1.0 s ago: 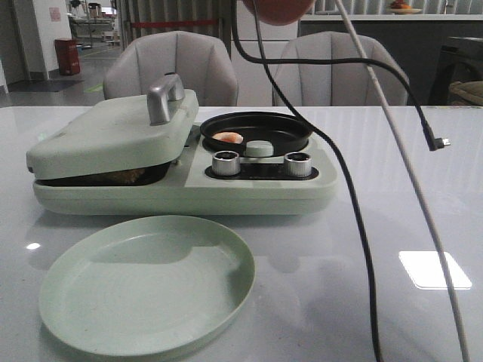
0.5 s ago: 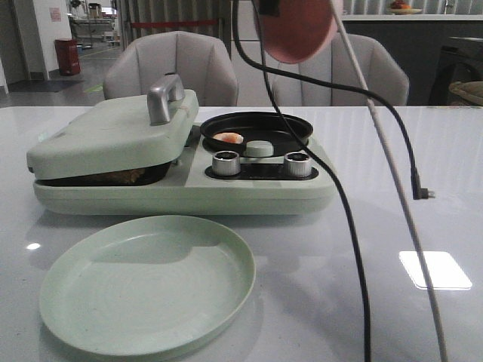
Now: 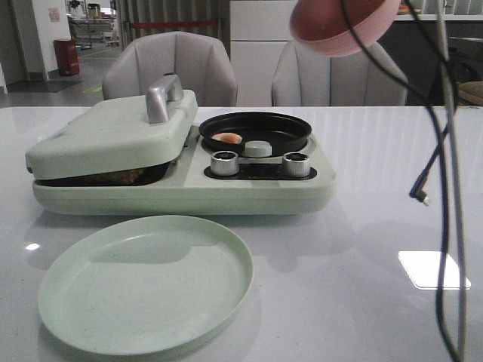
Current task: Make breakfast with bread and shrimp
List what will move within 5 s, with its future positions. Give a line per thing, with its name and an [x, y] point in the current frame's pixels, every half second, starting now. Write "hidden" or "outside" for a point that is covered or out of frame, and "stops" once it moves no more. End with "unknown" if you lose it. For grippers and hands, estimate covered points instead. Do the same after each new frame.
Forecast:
pink bowl: [345, 18] [402, 32] [441, 99] [445, 182] [444, 202] [442, 206] stops

